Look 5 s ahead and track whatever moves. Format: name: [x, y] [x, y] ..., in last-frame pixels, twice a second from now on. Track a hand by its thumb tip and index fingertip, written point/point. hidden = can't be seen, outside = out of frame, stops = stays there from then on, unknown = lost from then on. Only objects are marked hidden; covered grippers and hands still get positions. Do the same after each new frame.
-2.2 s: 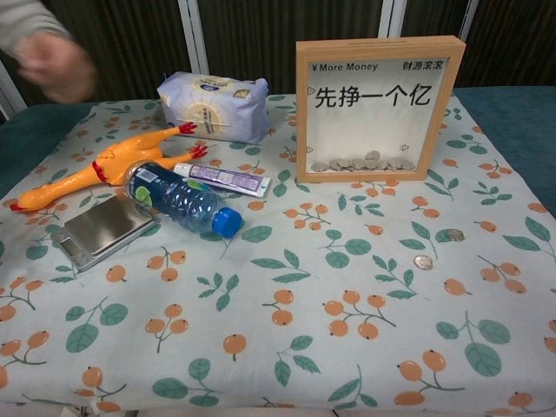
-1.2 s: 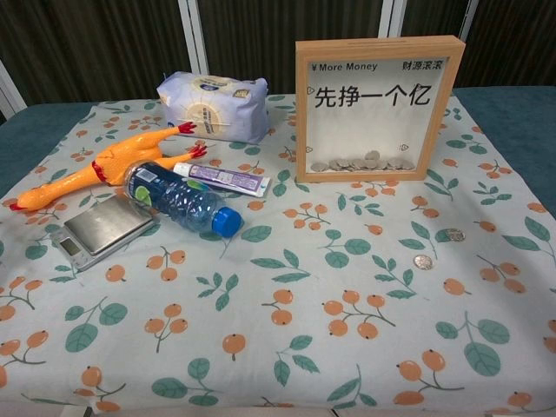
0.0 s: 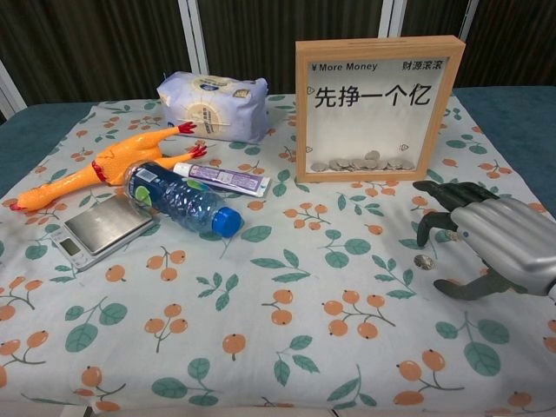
silver coin: [423, 262] [423, 262] [423, 262] [426, 264] [427, 264] [424, 261] [422, 249] [422, 175] [420, 12] [396, 26] [394, 32]
right robot hand: [435, 283]/[420, 244] [433, 276]/[420, 244] [431, 273]/[420, 256] [430, 271]/[422, 261] [427, 270]/[420, 252] [424, 263]/[420, 250] [423, 248]/[421, 243] [424, 177]/[422, 171] [425, 7]/[421, 3] [397, 23]/[397, 17] [394, 28]/[394, 23]

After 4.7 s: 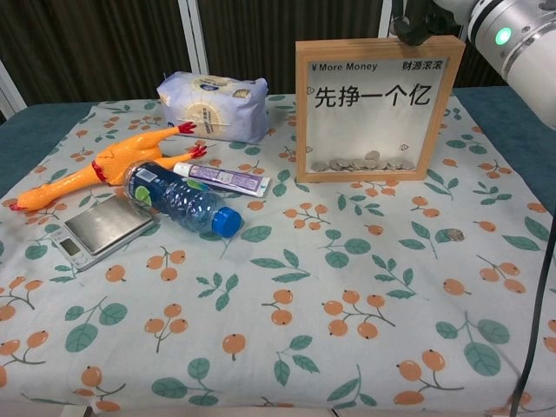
silver coin: [396, 26] [392, 36] [376, 161] stops
right robot hand: [397, 23]/[397, 17] [392, 32]/[393, 26] [395, 9]/[399, 0] [524, 89]/[521, 26] [525, 228]/[493, 153] [473, 250]/[448, 166] [468, 249]/[457, 209] [463, 247]/[453, 223] [462, 245]/[452, 227] [461, 242]/[451, 230] [458, 239]/[448, 232]

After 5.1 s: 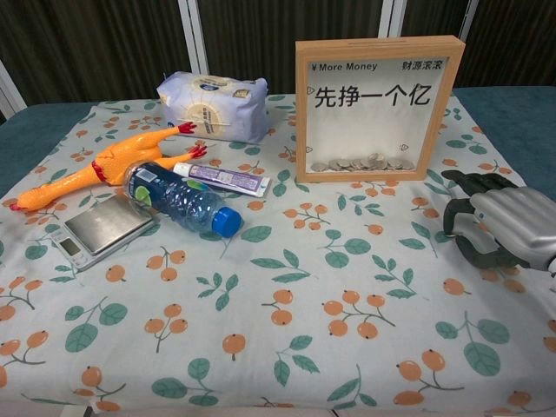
silver coin: [453, 235] [457, 235] [460, 236] [459, 235] [458, 235] [458, 235] [456, 224] [454, 210] hidden hidden [389, 47]
right robot hand: [458, 239]/[447, 233] [457, 239]/[451, 234] [457, 243]/[457, 233] [458, 247]/[457, 230] [457, 245]/[456, 230] [456, 240]/[456, 230] [454, 228]/[453, 221] [453, 214]/[452, 207] outside outside [391, 26]/[388, 16]

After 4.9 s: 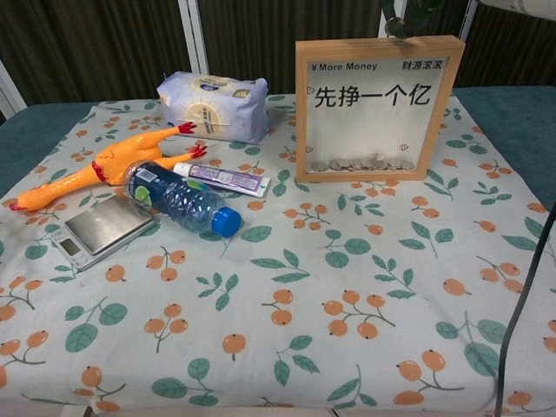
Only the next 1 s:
silver coin: [391, 29] [383, 121] [387, 158]
right robot hand: [391, 25]/[389, 18] [391, 30]/[385, 5] outside

